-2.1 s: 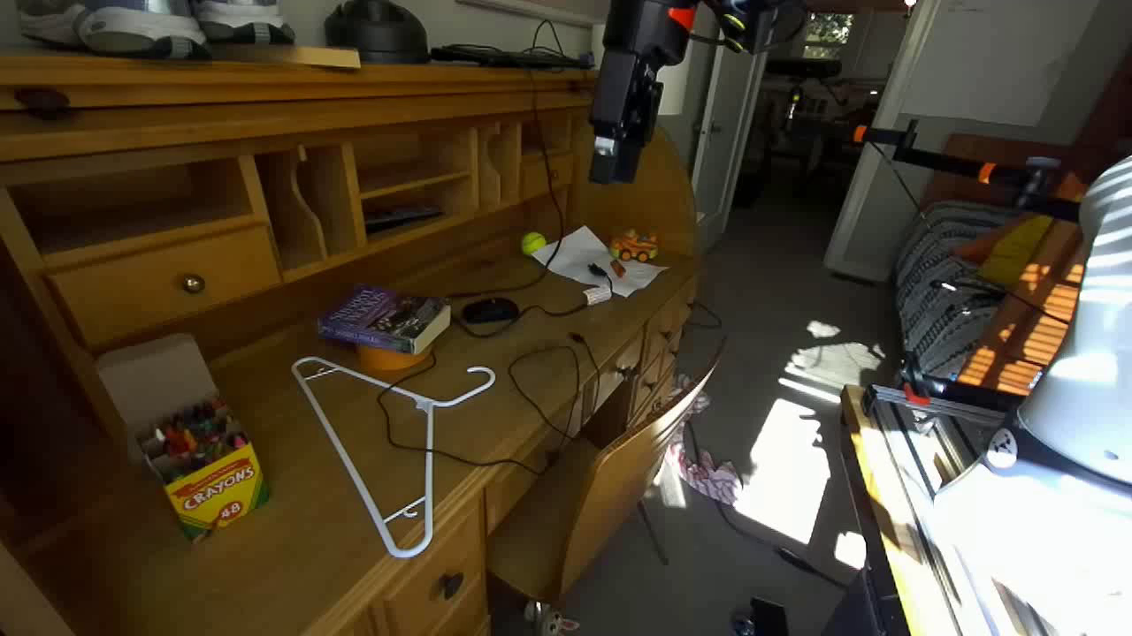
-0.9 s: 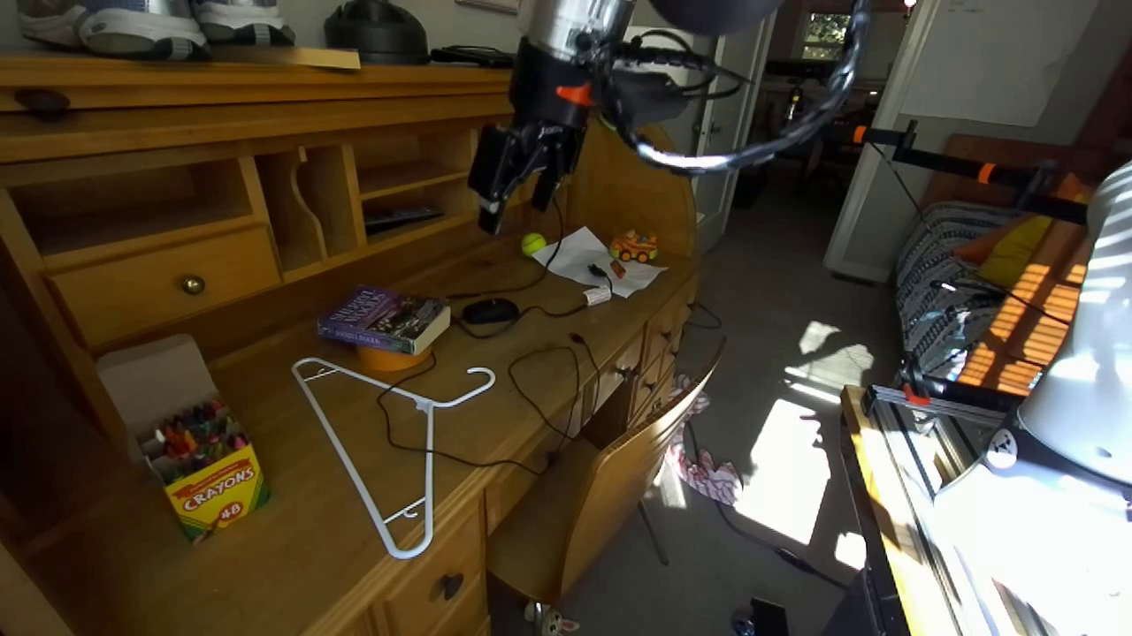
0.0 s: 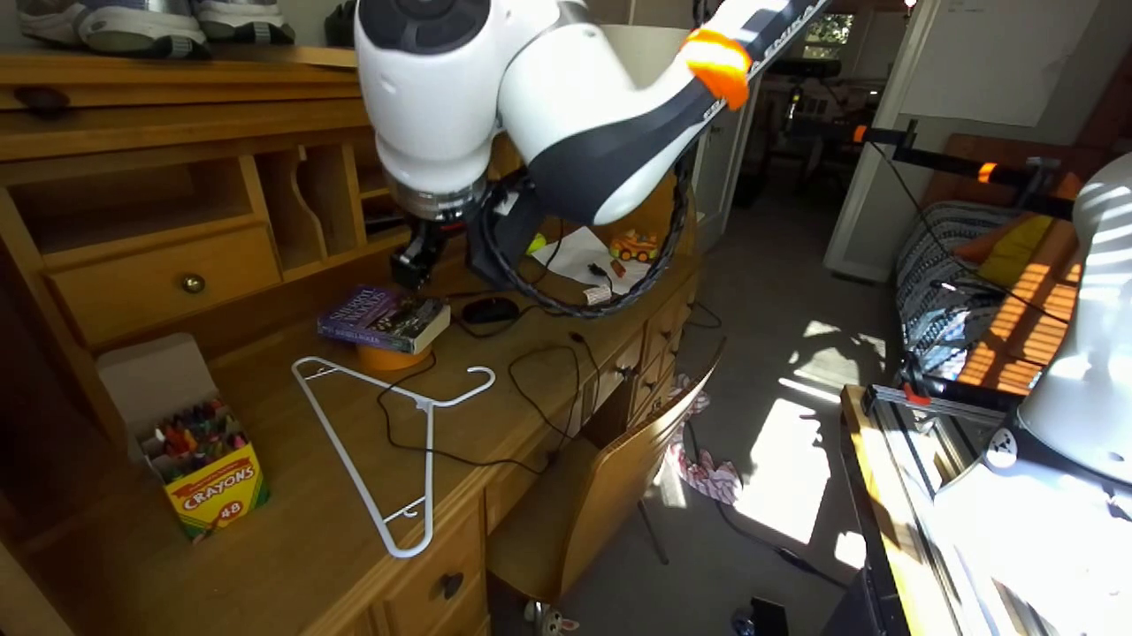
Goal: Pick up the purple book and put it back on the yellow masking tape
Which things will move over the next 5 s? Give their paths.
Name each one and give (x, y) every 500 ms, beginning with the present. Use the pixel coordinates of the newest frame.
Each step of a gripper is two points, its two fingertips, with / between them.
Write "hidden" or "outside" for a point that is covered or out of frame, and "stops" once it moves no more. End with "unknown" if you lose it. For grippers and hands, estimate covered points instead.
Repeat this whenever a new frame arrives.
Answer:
gripper: (458, 223)/(422, 278) (429, 276)/(397, 332) (426, 274)/(393, 330) (401, 277)/(367, 331) (393, 283)/(360, 336) (400, 276)/(369, 327) (402, 287)/(373, 338) (393, 293)/(366, 342) (391, 298)/(365, 343) (381, 311)/(364, 340) (370, 310)/(360, 328)

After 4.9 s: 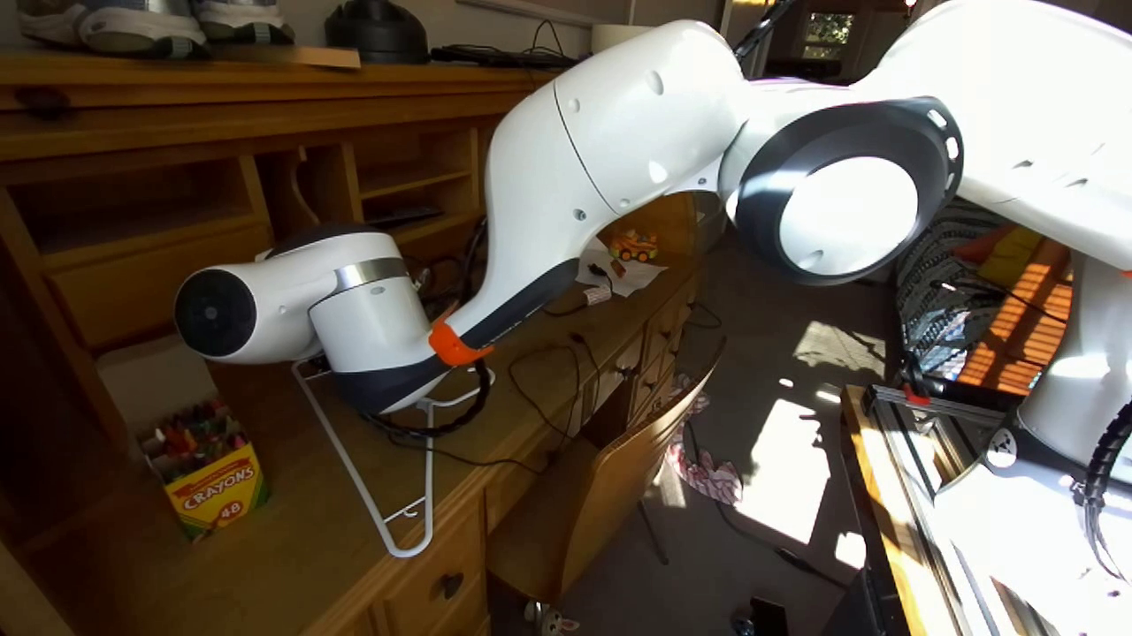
purple book: hidden hidden (384, 318) (389, 318) (392, 319) (394, 321) (400, 324) (399, 319) (376, 302) (359, 270) (345, 248)
gripper: (371, 310)/(360, 330) (367, 307)/(357, 324) (361, 300)/(350, 316) (375, 295)/(360, 311) (392, 300)/(375, 314) (393, 307)/(376, 320) (406, 317)/(390, 331) (406, 315)/(391, 328) (367, 283)/(348, 294) (361, 244)/(340, 254) (356, 253)/(336, 261)

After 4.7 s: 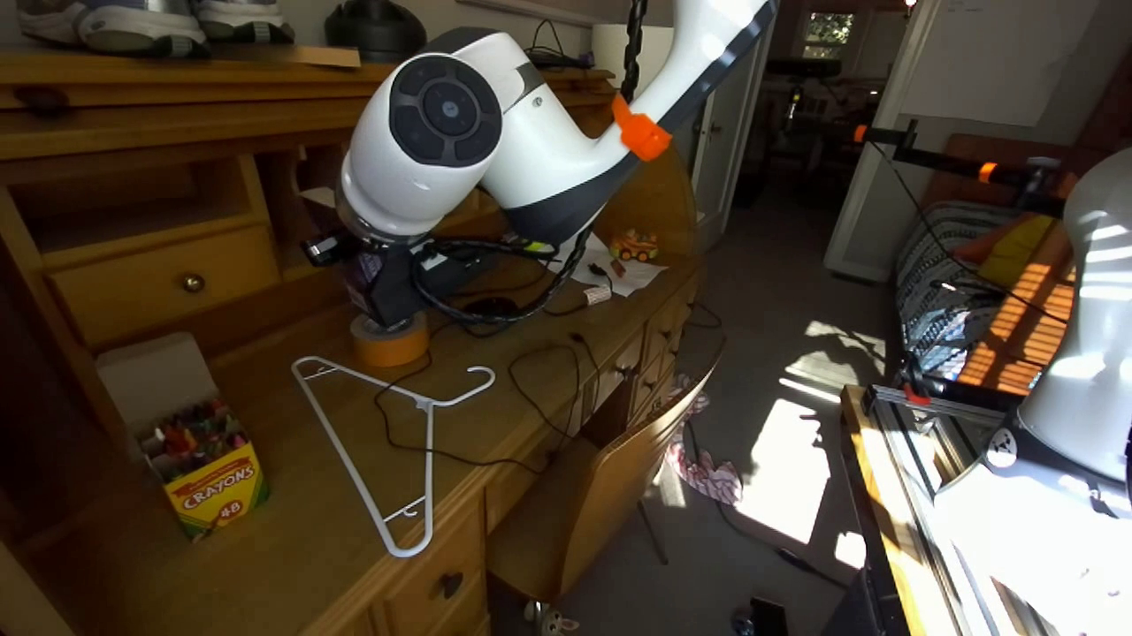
purple book: (354, 258) (340, 244) (326, 229) (313, 216) (308, 227) (304, 229) (300, 226) (331, 269) (367, 280) (385, 273) (382, 284)
gripper: (361, 245)/(341, 254) (352, 247)/(332, 253) (336, 212)/(314, 216) (324, 202)/(303, 207) (317, 217)/(298, 223) (312, 217)/(294, 223) (311, 215)/(293, 222) (336, 252)/(321, 261) (387, 284)/(376, 299) (386, 250)/(375, 266) (378, 262)/(371, 280)

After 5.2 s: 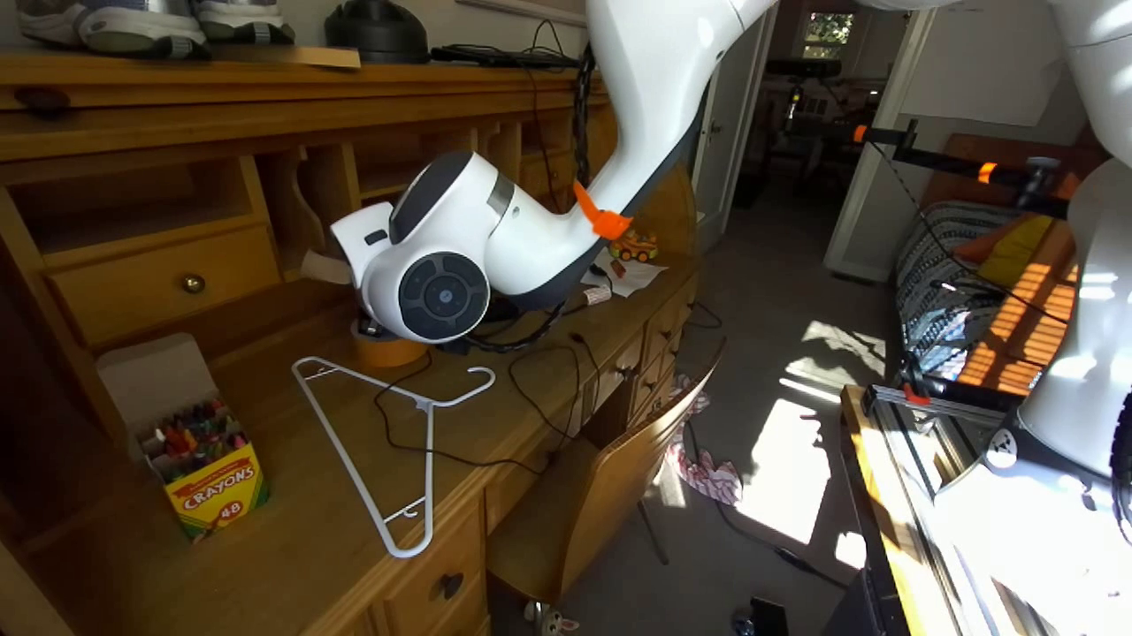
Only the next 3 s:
purple book: (379, 291) (373, 303) (375, 313) (378, 314) (382, 325) stops
gripper: (373, 271)/(368, 289) (363, 286)/(361, 305) (362, 296)/(362, 314) (368, 296)/(370, 314) (372, 294)/(377, 324) (367, 290)/(379, 346) (381, 286)/(390, 345)

